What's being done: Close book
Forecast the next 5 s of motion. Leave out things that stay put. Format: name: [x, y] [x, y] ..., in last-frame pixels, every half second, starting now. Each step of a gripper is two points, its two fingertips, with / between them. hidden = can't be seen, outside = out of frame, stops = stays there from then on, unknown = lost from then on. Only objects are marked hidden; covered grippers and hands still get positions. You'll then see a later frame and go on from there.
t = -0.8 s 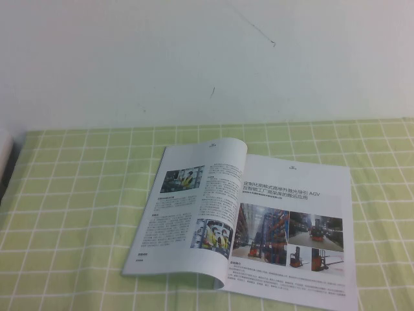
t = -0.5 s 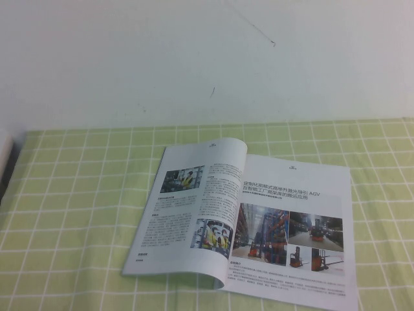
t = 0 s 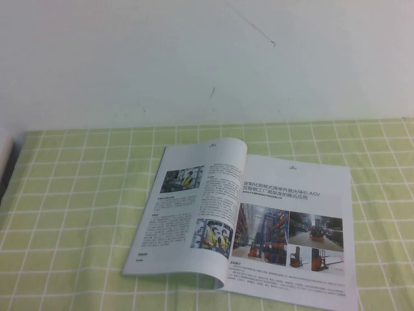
magazine: [241, 222] [241, 222] [241, 222] [241, 222] [241, 222] [241, 222] [241, 222] [241, 222] [268, 223] [286, 226] [288, 229]
left gripper: outside outside outside outside outside [98, 221]/[98, 209] [142, 219]/[142, 212] [155, 224]/[157, 217] [231, 225]/[233, 218] [221, 211]/[225, 202] [138, 187]/[144, 178]
right gripper: outside outside outside outside outside [369, 224]/[372, 235] [330, 272]/[334, 283] [329, 271]/[334, 283] [335, 254]/[339, 265] [339, 244]/[343, 254] outside

